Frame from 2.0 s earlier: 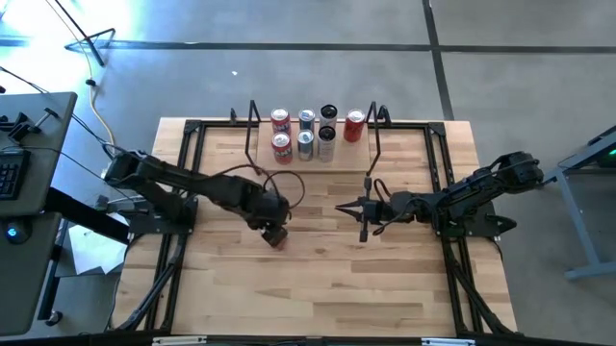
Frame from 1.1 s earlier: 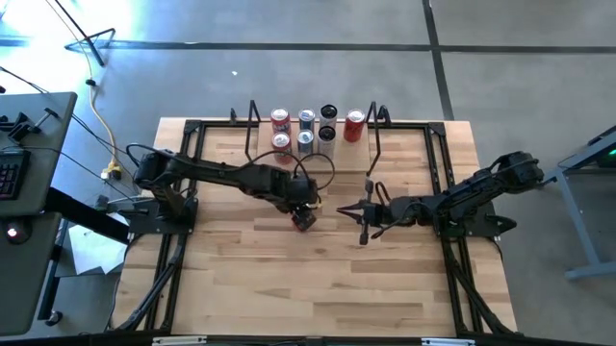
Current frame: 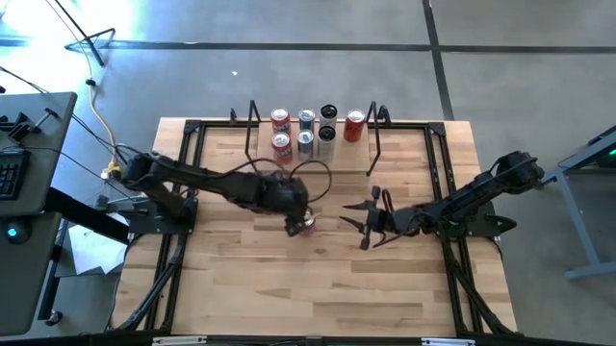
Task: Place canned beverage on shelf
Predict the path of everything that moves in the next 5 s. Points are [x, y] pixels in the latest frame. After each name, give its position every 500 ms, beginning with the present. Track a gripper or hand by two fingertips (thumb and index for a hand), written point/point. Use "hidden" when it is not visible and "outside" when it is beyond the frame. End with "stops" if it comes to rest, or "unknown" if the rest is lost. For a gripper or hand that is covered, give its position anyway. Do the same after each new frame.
red soda can: [306, 223] [305, 223] [305, 223] [305, 223] [305, 223] [304, 221] [309, 219] [334, 187] [353, 151] [353, 143] [352, 142]
robot's left gripper: [296, 194]/[303, 211] [281, 213]/[283, 219] [275, 211]/[275, 211] stops
robot's right gripper: [340, 216]/[342, 208] [338, 219]/[340, 211] [317, 232]/[320, 214] [300, 225]/[306, 205] [301, 225]/[307, 206] [299, 223]/[305, 205] [300, 225]/[303, 210] [336, 201]/[336, 184] [352, 152]/[352, 137] [350, 143]/[349, 129] [349, 141]/[349, 128]

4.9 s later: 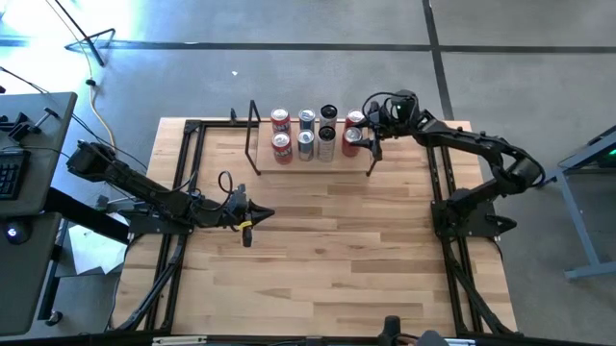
robot's right gripper: [349, 142]/[349, 129] [349, 141]/[350, 127] [349, 139]/[351, 125] [344, 131]/[347, 120] [348, 126]/[349, 125] [346, 131]/[346, 131] [350, 134]/[350, 134] [354, 135]/[354, 135] [354, 135]/[354, 135] [353, 133]/[353, 133] [358, 131]/[358, 131]

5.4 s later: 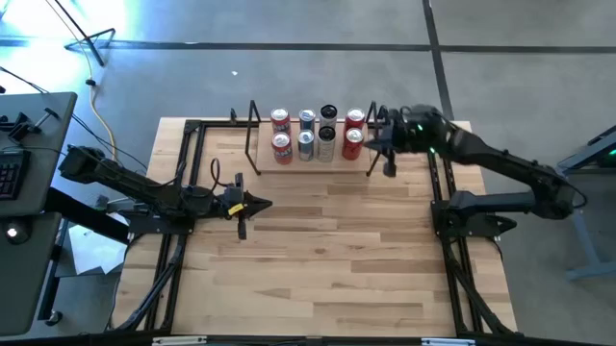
human hand: outside outside outside outside outside outside outside outside outside [27, 264]/[7, 240] [25, 252]/[2, 227]
robot's left gripper: [273, 204]/[273, 204] [273, 198]/[273, 198] [268, 193]/[268, 193] [252, 192]/[252, 192] [243, 191]/[243, 191] stops
robot's right gripper: [363, 142]/[363, 142] [371, 175]/[371, 175] [382, 189]/[382, 189] [390, 191]/[390, 191] [391, 183]/[391, 183] [389, 181]/[389, 181] [391, 169]/[391, 169] stops

